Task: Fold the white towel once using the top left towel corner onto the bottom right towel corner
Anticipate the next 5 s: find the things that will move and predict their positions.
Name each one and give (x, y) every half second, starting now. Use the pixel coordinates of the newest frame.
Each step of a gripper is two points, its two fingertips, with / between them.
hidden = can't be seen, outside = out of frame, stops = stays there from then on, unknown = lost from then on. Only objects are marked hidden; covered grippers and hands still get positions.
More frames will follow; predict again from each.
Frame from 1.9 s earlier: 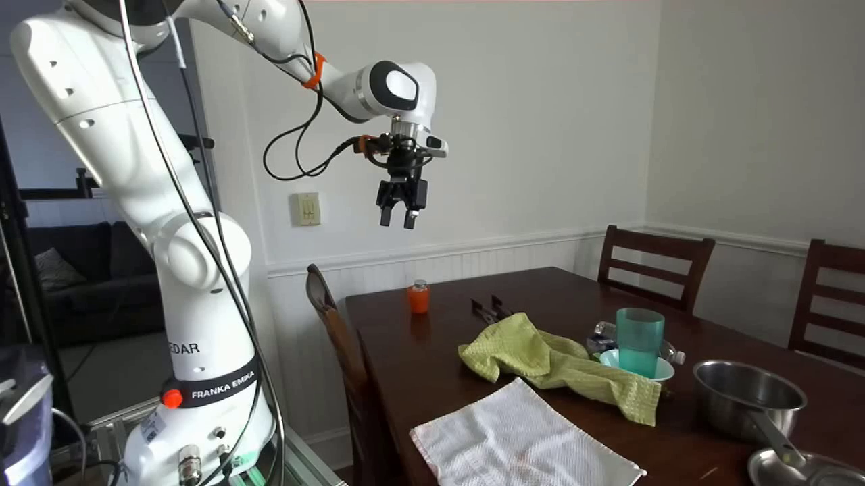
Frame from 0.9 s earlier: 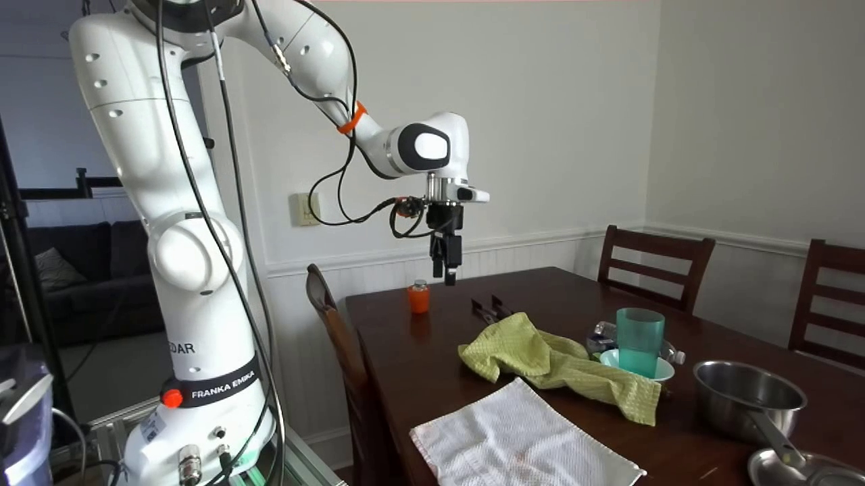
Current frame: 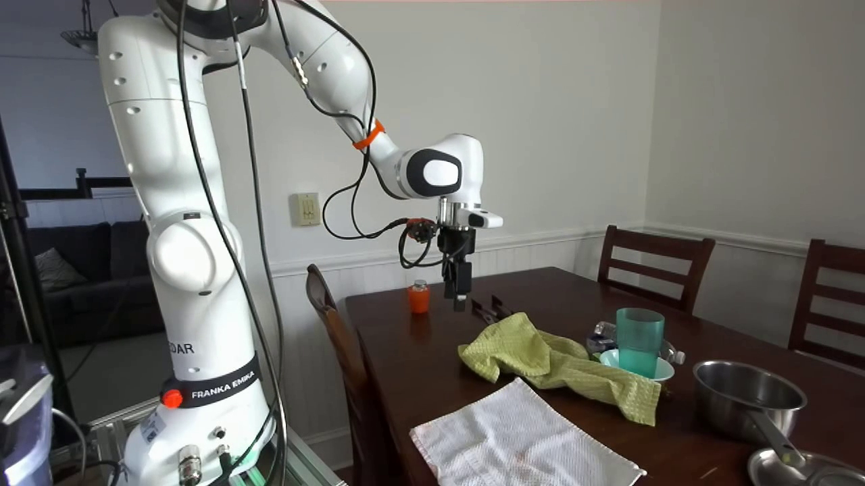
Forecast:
gripper: (460, 310)/(451, 299) (485, 336)/(473, 321) (493, 360)/(481, 342) (492, 375)/(481, 356) (511, 394)/(499, 375) (523, 395)/(510, 377) (527, 396)/(513, 378) (525, 399)/(517, 389) (528, 397)/(528, 396) (530, 405)/(529, 404) (530, 427)/(529, 425)

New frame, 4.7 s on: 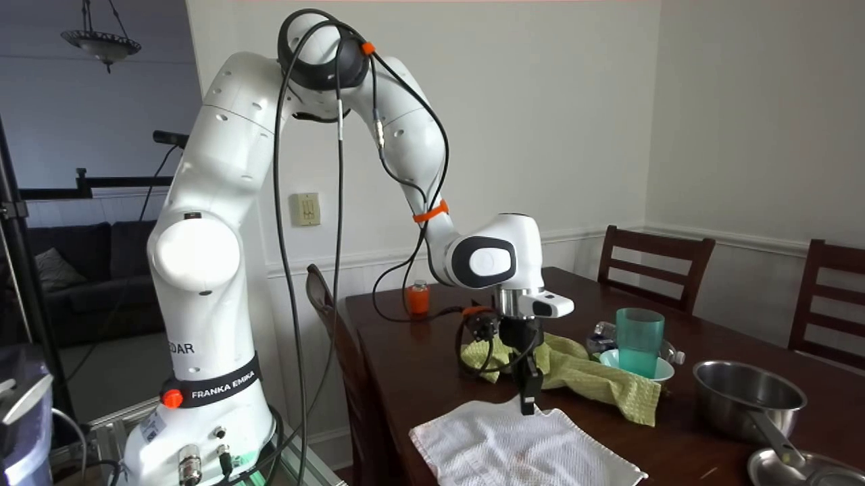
white towel: (519, 450) (519, 454) (519, 458) (517, 461) (515, 464) stops
gripper: (529, 413)/(528, 411) (526, 440)/(525, 439) (528, 462)/(528, 460) outside outside outside outside outside outside/(523, 470) (557, 430)/(542, 399) (547, 339)/(539, 321)

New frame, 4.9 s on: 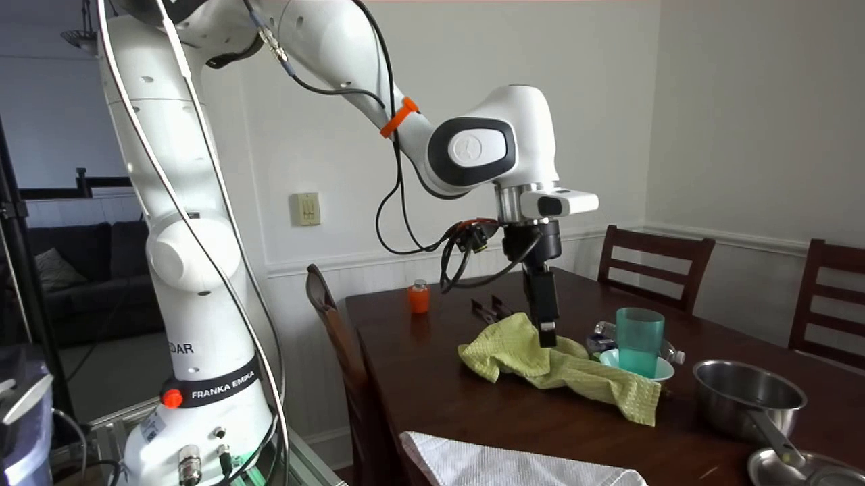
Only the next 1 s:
gripper: (551, 347)/(541, 327) (531, 316)/(527, 302) (531, 314)/(527, 300)

